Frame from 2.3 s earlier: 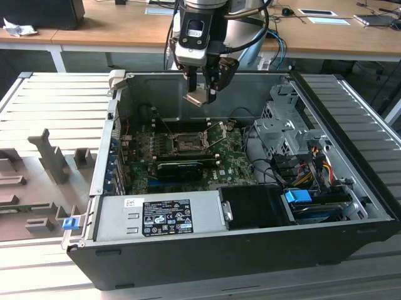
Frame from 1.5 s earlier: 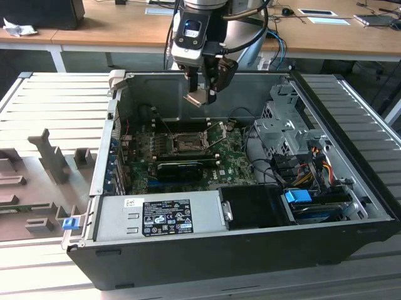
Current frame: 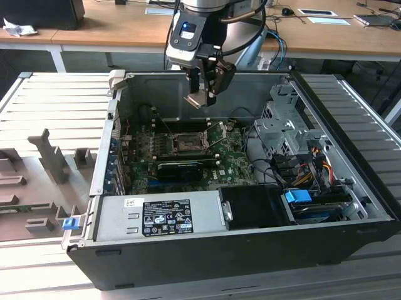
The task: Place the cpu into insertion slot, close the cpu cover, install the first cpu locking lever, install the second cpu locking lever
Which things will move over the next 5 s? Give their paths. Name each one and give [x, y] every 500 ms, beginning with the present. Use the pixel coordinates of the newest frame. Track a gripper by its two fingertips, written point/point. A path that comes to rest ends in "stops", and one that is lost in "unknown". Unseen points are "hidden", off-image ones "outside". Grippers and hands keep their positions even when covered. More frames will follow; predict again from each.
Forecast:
square silver CPU: [199, 99] [199, 100] [199, 100] [199, 101] [199, 103] [198, 106] [198, 108] [198, 110] [198, 111] [198, 112] [197, 115]
gripper: [210, 110]/[196, 99] [210, 111]/[196, 100] [210, 112]/[197, 101] [210, 114]/[199, 101] [209, 116]/[199, 103] [209, 118]/[199, 106] [208, 121]/[200, 108] [208, 123]/[200, 109] [208, 123]/[200, 110] [207, 125]/[201, 112] [207, 128]/[201, 114]

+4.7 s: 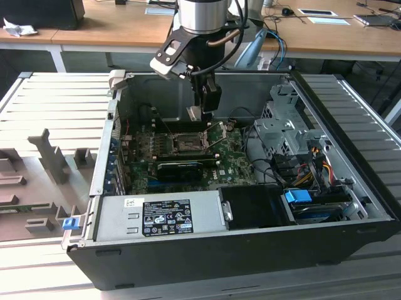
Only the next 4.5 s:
square silver CPU: [197, 112] [197, 116] [197, 118] [197, 120] [197, 121] [196, 121] [196, 122] [196, 122] stops
gripper: [207, 126]/[201, 113] [207, 129]/[201, 115] [206, 132]/[200, 118] [206, 133]/[200, 119] [206, 133]/[200, 120] [206, 134]/[200, 120] [206, 134]/[200, 120] [206, 135]/[200, 121] [205, 137]/[201, 123] [205, 138]/[201, 125]

